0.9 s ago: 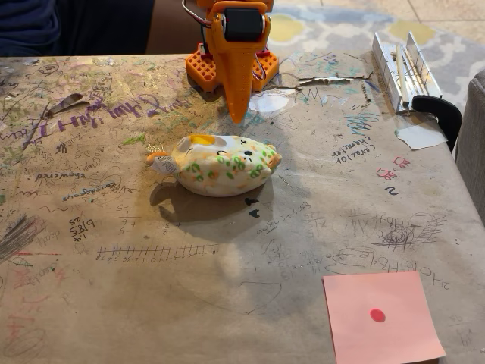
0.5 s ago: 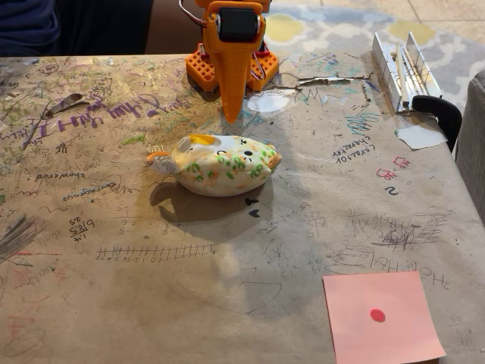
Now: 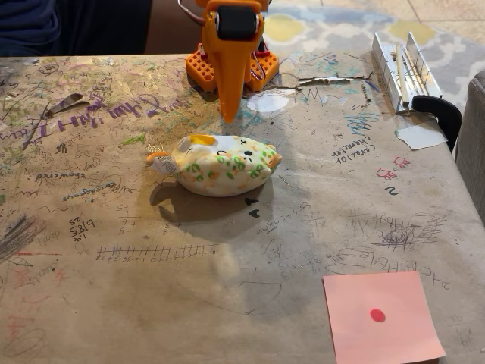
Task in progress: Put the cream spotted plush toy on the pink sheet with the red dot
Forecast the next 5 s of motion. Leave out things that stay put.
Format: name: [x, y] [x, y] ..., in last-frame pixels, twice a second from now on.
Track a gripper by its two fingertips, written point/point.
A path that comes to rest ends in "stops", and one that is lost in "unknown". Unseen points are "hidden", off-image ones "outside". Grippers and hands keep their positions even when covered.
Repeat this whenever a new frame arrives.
cream spotted plush toy: [222, 165] [222, 165] [222, 166] [223, 167] hidden hidden hidden [317, 297] [312, 294] stops
orange robot gripper: [229, 116]/[229, 122] [218, 121]/[233, 136] [212, 132]/[234, 156] [214, 152]/[233, 184] outside outside outside [277, 87]/[354, 35] [239, 105]/[274, 106] [241, 127]/[241, 134] [249, 112]/[250, 118]

